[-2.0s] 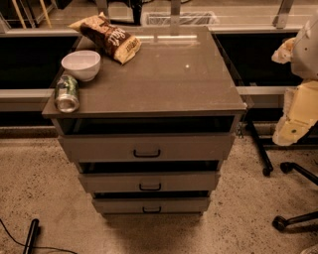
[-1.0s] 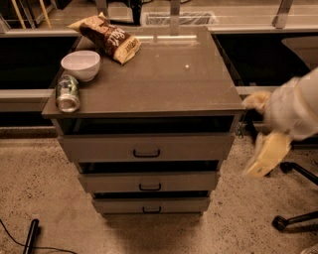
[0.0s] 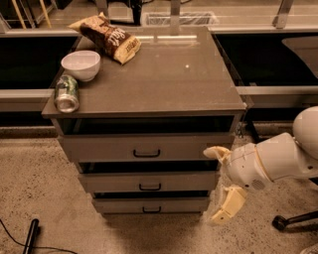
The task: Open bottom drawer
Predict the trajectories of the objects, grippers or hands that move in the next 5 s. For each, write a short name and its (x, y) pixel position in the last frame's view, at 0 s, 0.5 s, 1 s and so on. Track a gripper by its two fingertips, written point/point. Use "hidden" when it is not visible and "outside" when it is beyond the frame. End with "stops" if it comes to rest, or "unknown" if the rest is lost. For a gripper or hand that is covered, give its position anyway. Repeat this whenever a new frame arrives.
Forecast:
robot gripper: (204, 152)/(210, 222) (196, 167)/(201, 233) (187, 182)/(192, 245) (183, 194)/(188, 252) (187, 204)/(192, 252) (187, 212)/(193, 252) (182, 212)/(189, 252) (177, 203)/(184, 247) (180, 198)/(184, 242) (186, 197)/(187, 239) (192, 194)/(189, 233)

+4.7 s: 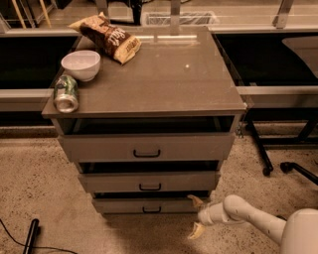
gray drawer with black handle: (151, 203) (151, 203) (151, 203) (151, 203) (151, 203) (151, 203) (151, 203) (151, 207) (151, 210) (151, 216) (151, 218)
robot gripper: (188, 196)/(188, 238) (194, 193)/(189, 231) (192, 193)/(188, 221) (188, 194)/(187, 216) (187, 194)/(186, 222) (188, 194)/(187, 226) (189, 194)/(187, 230) (187, 202)/(185, 228) (184, 212)/(184, 222) (183, 218)/(184, 234) (184, 214)/(187, 241)

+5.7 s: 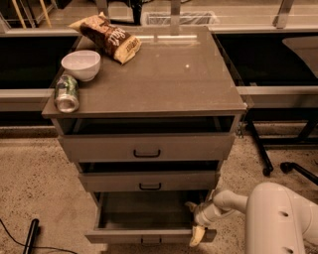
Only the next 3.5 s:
gray drawer with black handle: (151, 218) (151, 218) (151, 219) (151, 220) (151, 221) (151, 221) (151, 224) (151, 226)
robot gripper: (186, 203)/(191, 246) (185, 221)/(194, 252) (184, 230)/(194, 252) (183, 232)/(192, 252) (183, 233)/(190, 252) (183, 234)/(187, 252) (183, 240)/(185, 252) (183, 244)/(189, 252)

